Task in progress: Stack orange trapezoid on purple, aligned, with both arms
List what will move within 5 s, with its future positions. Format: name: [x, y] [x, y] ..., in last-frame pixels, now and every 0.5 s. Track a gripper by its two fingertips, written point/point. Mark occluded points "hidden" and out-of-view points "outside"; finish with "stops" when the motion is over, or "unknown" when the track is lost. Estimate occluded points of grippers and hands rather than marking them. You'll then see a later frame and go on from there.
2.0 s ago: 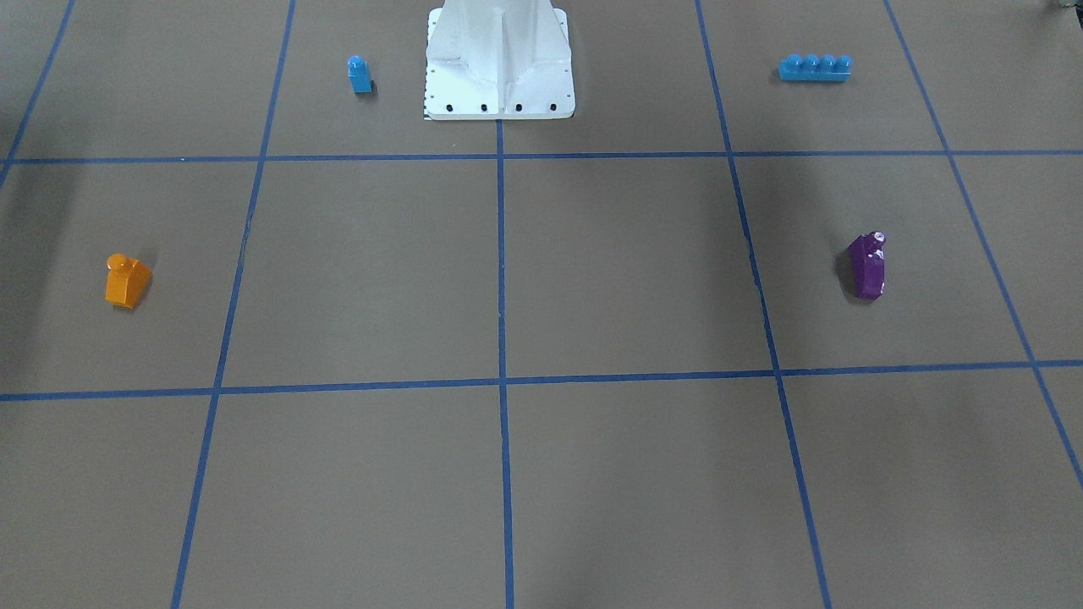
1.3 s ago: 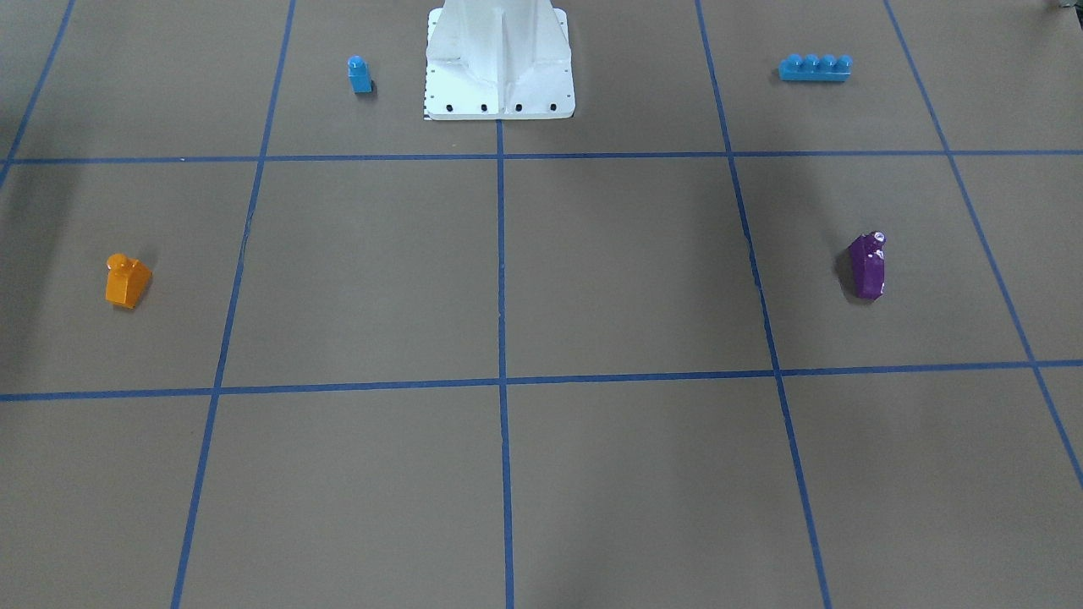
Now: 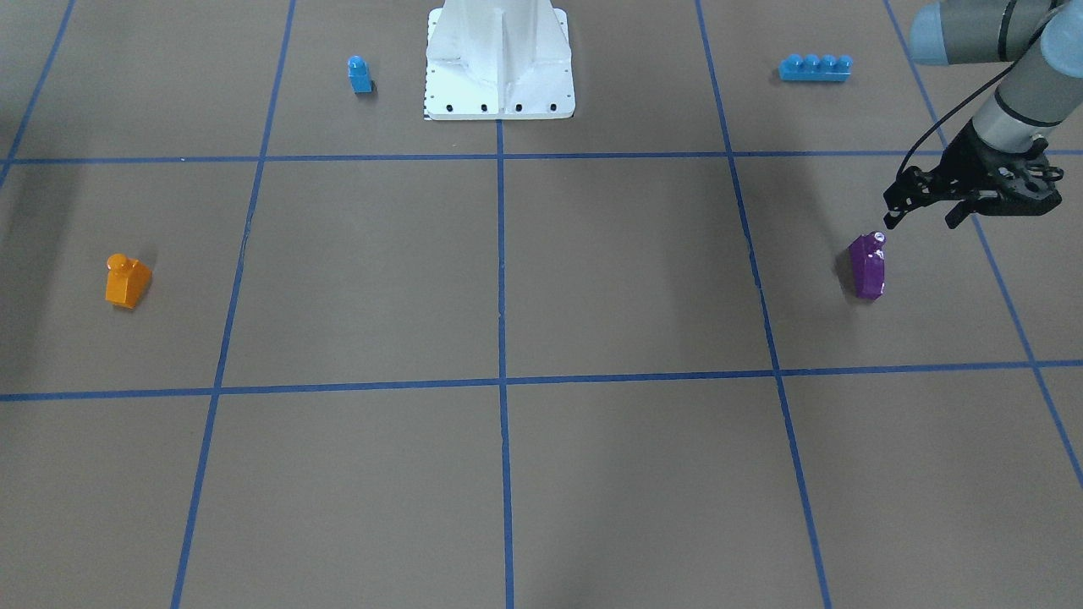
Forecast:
purple trapezoid block: [868, 266] [868, 266] [867, 264] [862, 259] [800, 267] [695, 285] [620, 299] [568, 311] [516, 323] [501, 326] [501, 326]
robot's left gripper: [944, 227]/[887, 227] [904, 240]/[851, 241] [889, 251]/[846, 251] [872, 252]/[852, 252] [854, 240]/[834, 238] [744, 263]/[721, 260] [580, 296]/[557, 292] [534, 323]/[512, 318] [520, 317]/[499, 312] [517, 314]/[490, 307] [539, 327]/[478, 311]

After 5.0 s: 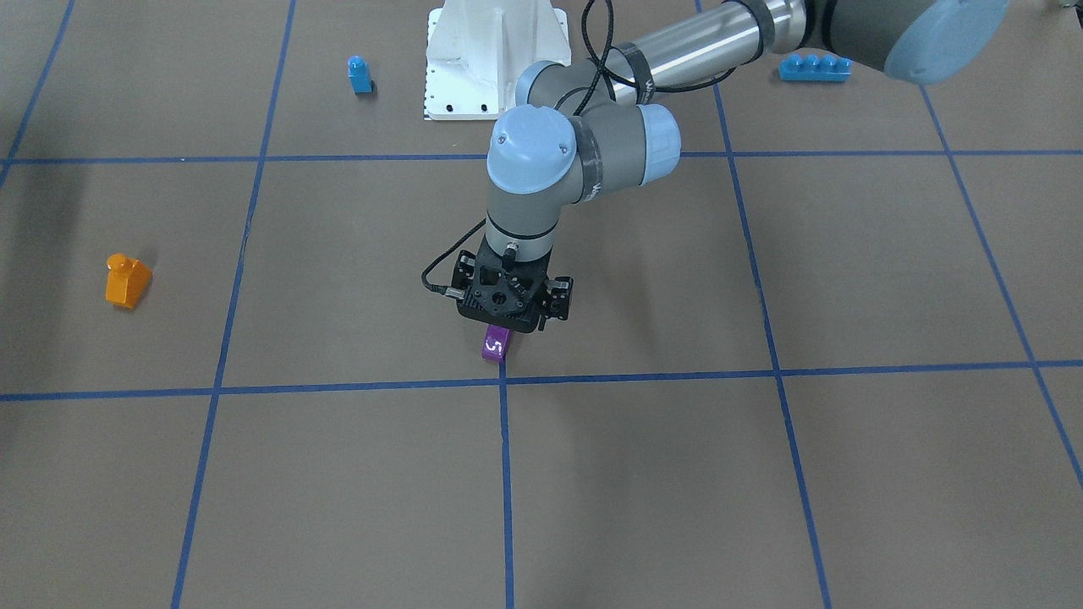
orange trapezoid block: [127, 281] [127, 281] [127, 281] [127, 281] [127, 280] [129, 276] [131, 272] [240, 269] [392, 267] [483, 271] [491, 284]
robot's left gripper: [539, 327]/[478, 311] [593, 318]/[520, 307] [677, 281]/[600, 269] [706, 277]/[630, 263] [706, 276]/[630, 262] [711, 278]/[636, 265] [731, 280]/[657, 267] [835, 295]/[759, 279] [964, 304]/[882, 285] [1015, 302]/[932, 282] [1017, 301]/[934, 282]
robot's right gripper: outside outside [95, 271]/[40, 267] [152, 270]/[97, 266] [161, 280]/[110, 275] [151, 281]/[123, 278] [146, 270]/[125, 267] [236, 275]/[212, 272] [424, 257]/[400, 253] [517, 276]/[494, 271] [520, 295]/[498, 287]

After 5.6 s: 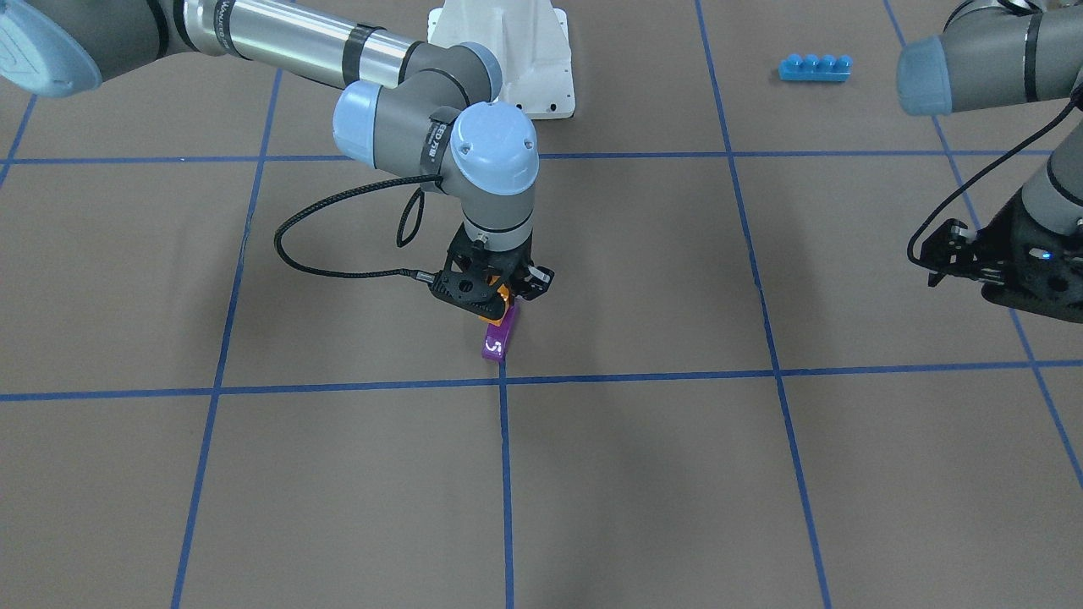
robot's left gripper: [1017, 301]/[934, 282] [1017, 301]/[935, 282] [1017, 301]/[935, 281] [1017, 301]/[935, 282] [1017, 301]/[935, 281] [1017, 301]/[934, 281] [1032, 293]/[951, 272] outside/[1079, 239] outside outside outside
robot's right gripper: [513, 302]/[492, 293] [513, 302]/[492, 294] [517, 307]/[497, 299] [517, 311]/[496, 303] [518, 316]/[494, 308] [540, 317]/[483, 298] [478, 282]/[409, 266] [224, 290]/[144, 286] outside outside outside

